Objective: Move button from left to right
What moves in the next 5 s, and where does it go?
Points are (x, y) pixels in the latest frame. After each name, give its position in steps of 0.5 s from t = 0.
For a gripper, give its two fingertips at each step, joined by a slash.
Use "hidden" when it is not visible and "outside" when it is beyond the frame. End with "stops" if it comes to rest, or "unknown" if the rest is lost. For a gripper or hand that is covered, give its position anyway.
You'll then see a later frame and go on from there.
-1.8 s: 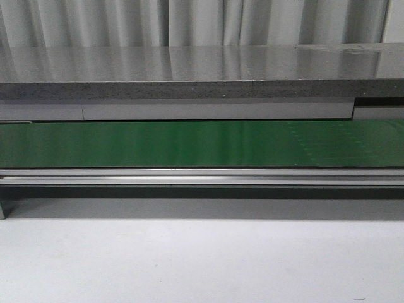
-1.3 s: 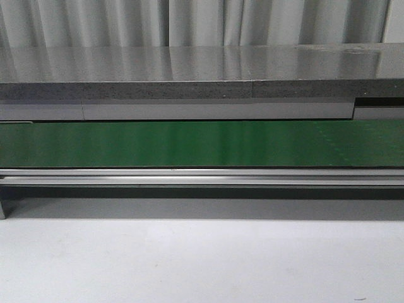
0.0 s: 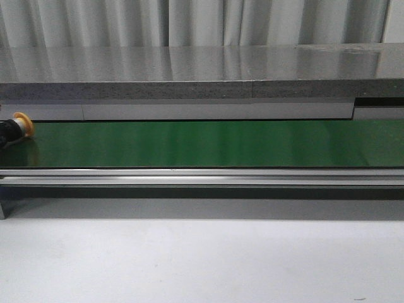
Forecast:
black button switch with yellow cap: (11, 131) (33, 134) (56, 136) (83, 136) (111, 136) (139, 135) (168, 135) (197, 135) (226, 135) (256, 135) (286, 135)
robot's right gripper: outside outside outside outside outside outside outside outside outside outside (379, 62)/outside

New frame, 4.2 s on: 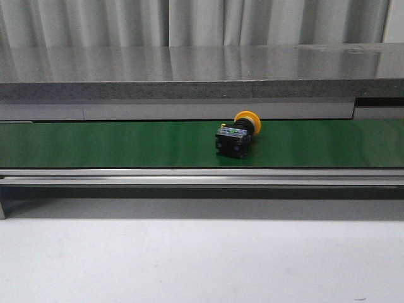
black button switch with yellow cap: (238, 135) (268, 135) (298, 135) (328, 134) hidden hidden hidden hidden hidden hidden hidden
robot's right gripper: outside outside (341, 75)/(396, 90) (310, 113)/(356, 118) (320, 136)/(347, 137) (381, 57)/outside outside outside outside outside outside

